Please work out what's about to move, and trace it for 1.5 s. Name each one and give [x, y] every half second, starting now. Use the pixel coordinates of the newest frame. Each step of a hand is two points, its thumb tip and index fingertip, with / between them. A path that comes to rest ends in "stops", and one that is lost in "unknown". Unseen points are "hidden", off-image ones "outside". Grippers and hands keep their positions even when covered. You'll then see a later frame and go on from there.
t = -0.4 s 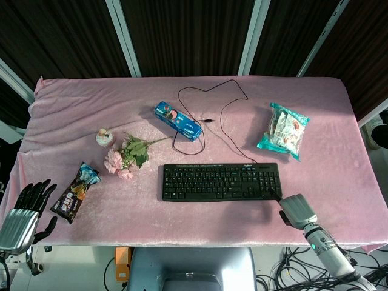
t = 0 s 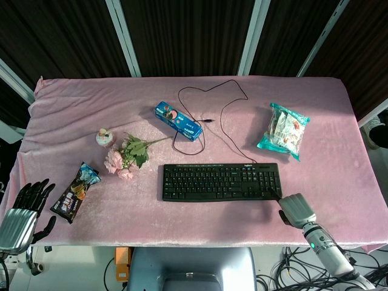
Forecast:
right hand: [280, 211]/[270, 189] [279, 212]/[269, 190] [282, 210]/[272, 189] [304, 209]/[298, 178]

